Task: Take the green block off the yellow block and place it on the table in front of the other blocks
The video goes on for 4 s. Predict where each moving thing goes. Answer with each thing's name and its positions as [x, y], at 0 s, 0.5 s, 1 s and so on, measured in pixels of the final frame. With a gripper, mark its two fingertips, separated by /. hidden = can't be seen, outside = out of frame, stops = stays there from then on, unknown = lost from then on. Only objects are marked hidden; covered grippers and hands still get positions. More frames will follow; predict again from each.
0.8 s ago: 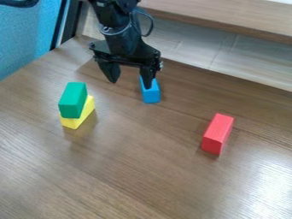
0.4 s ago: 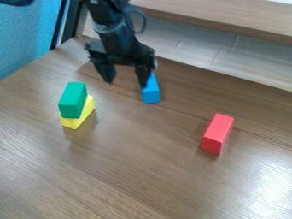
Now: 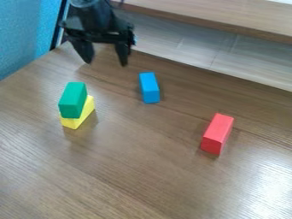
green block: [73, 100] [73, 100] [73, 100] [73, 100] [93, 98] [118, 95] [134, 108] [136, 143] [135, 158]
black robot gripper: [89, 64]/[124, 66] [59, 72]/[95, 72] [52, 91]/[87, 89] [52, 106]/[86, 104] [75, 105]/[106, 105] [105, 102]/[133, 104] [123, 113]/[149, 119] [125, 147]/[150, 155] [123, 162]/[146, 171]

